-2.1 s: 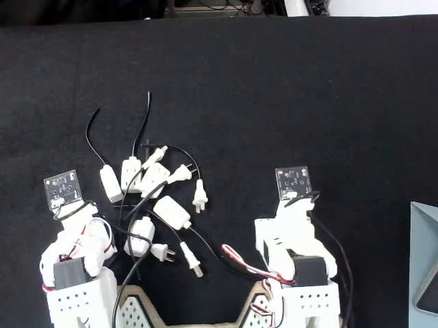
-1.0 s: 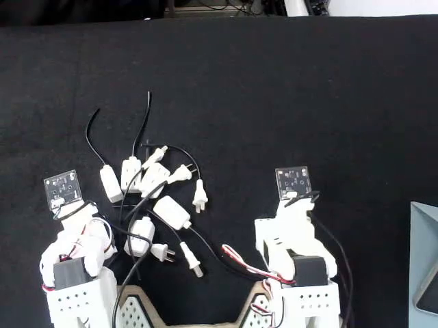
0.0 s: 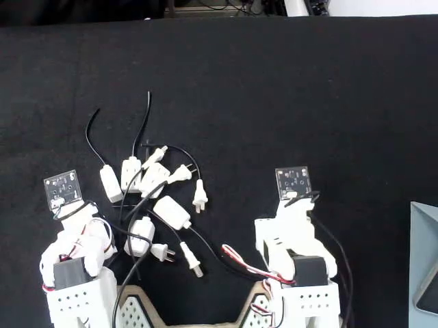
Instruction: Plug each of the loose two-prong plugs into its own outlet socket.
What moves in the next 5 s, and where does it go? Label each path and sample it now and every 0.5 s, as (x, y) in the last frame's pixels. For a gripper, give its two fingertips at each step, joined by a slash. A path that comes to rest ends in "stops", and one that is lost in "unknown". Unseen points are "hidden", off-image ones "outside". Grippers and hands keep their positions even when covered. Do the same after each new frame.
right gripper: (269, 217)/(277, 217) (268, 212)/(277, 211) (267, 207)/(276, 206) (267, 189)/(276, 189) (257, 170)/(269, 168) (217, 165)/(231, 160) (197, 178)/(214, 172) (192, 190)/(211, 186) (190, 197)/(207, 193) (187, 196)/(201, 192) (201, 195)/(214, 191)

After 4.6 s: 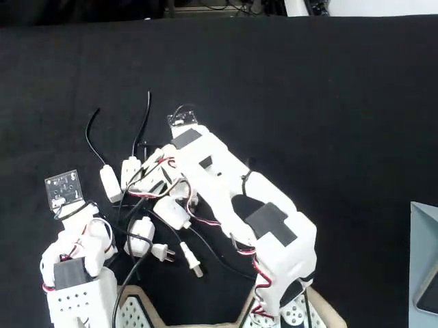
white two-prong plug with black cord: (192, 195) (211, 195) (219, 195) (220, 195) (221, 195) (221, 196) (221, 194) (218, 192) (216, 190) (219, 174) (206, 176)
left gripper: (83, 210)/(90, 208) (83, 210)/(90, 208) (83, 210)/(90, 208) (83, 210)/(90, 208) (83, 210)/(90, 208) (83, 210)/(90, 208) (83, 210)/(90, 208) (83, 210)/(90, 208) (83, 210)/(90, 208) (70, 212)/(77, 208) (94, 180)/(101, 178)
right gripper: (187, 195)/(200, 191) (204, 195)/(217, 191) (212, 195)/(225, 191) (213, 195)/(227, 191) (214, 195)/(228, 191) (214, 195)/(228, 191) (213, 194)/(227, 190) (211, 193)/(224, 189) (209, 191)/(222, 187) (213, 175)/(225, 170) (200, 179)/(212, 173)

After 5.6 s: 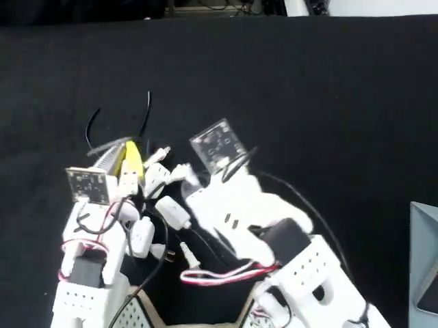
white two-prong plug with black cord: (190, 178) (185, 189) (180, 199) (174, 210) (201, 187) (227, 163) (235, 158) (242, 154) (245, 152) stops
left gripper: (123, 143)/(130, 142) (133, 150)/(140, 151) (142, 157)/(149, 159) (152, 165)/(159, 167) (131, 167)/(138, 169) (109, 170)/(116, 171) (135, 183)/(144, 194) (160, 196)/(171, 217) (174, 195)/(186, 216) (174, 192)/(187, 210) (171, 194)/(178, 216)
right gripper: (185, 183)/(196, 176) (180, 193)/(191, 186) (175, 204)/(185, 196) (170, 214)/(180, 206) (195, 190)/(207, 183) (220, 166)/(233, 161) (228, 161)/(241, 157) (235, 156)/(249, 153) (238, 154)/(252, 151) stops

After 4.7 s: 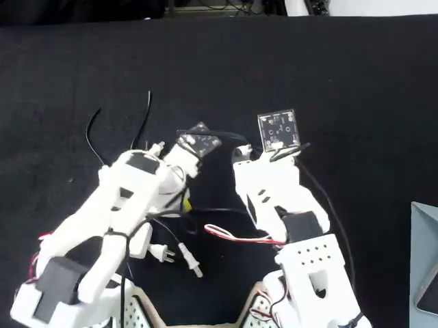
white two-prong plug with black cord: (245, 152) (245, 152) (247, 151) (254, 150) (254, 150) (242, 153) (192, 185) (186, 187) (180, 188) (179, 193) (179, 197)
white outlet socket with black cord: (170, 204) (169, 207) (176, 205) (185, 199) stops
left gripper: (172, 193)/(186, 210) (169, 195)/(172, 220) (172, 193)/(182, 213) (179, 185)/(197, 203) (174, 182)/(194, 199) (115, 185)/(133, 192) (86, 199)/(96, 200) (82, 195)/(91, 196) (78, 192)/(87, 192) stops
right gripper: (238, 154)/(252, 151) (238, 154)/(252, 151) (240, 153)/(254, 151) (247, 151)/(261, 149) (247, 151)/(261, 149) (235, 155)/(248, 152) (187, 189)/(198, 182) (181, 191)/(192, 183) (174, 193)/(185, 184) (174, 197)/(184, 188) (174, 202)/(184, 193)

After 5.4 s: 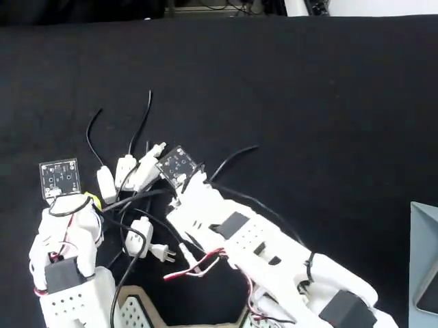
white two-prong plug with black cord: (178, 201) hidden hidden hidden hidden hidden (187, 106) stops
white outlet socket with black cord: (185, 200) (191, 203) (200, 195) (205, 162) (206, 130) (196, 114) (194, 108) stops
left gripper: (79, 193)/(88, 193) (79, 193)/(88, 193) (79, 193)/(88, 193) (79, 193)/(88, 193) (79, 193)/(88, 193) (81, 195)/(90, 195) (83, 197)/(92, 197) (86, 197)/(95, 197) (92, 198)/(101, 198) (92, 198)/(101, 198) (84, 200)/(93, 199)
right gripper: (173, 206)/(183, 196) (179, 207)/(188, 197) (188, 200)/(196, 189) (192, 165)/(202, 154) (193, 132)/(203, 123) (183, 116)/(194, 107) (183, 110)/(197, 100) (199, 132)/(217, 121) (229, 183)/(245, 173) (196, 222)/(209, 209) (184, 252)/(197, 239)

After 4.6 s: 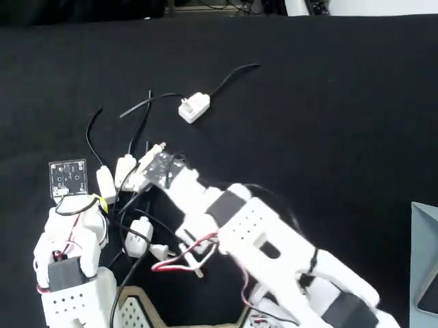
white two-prong plug with black cord: (191, 259) (191, 259) (191, 259) (205, 238) (219, 216) (223, 204) (225, 203) (229, 206) (231, 208) (231, 213) (234, 217)
left gripper: (92, 198)/(101, 198) (82, 200)/(91, 200) stops
right gripper: (190, 230)/(201, 216) (183, 257)/(196, 245) (183, 261)/(195, 251) (198, 240)/(209, 231) (212, 218)/(224, 211) (217, 207)/(228, 200) (218, 206)/(231, 198) (220, 207)/(236, 197) (222, 210)/(237, 201) (224, 215)/(236, 207) (228, 219)/(240, 212)

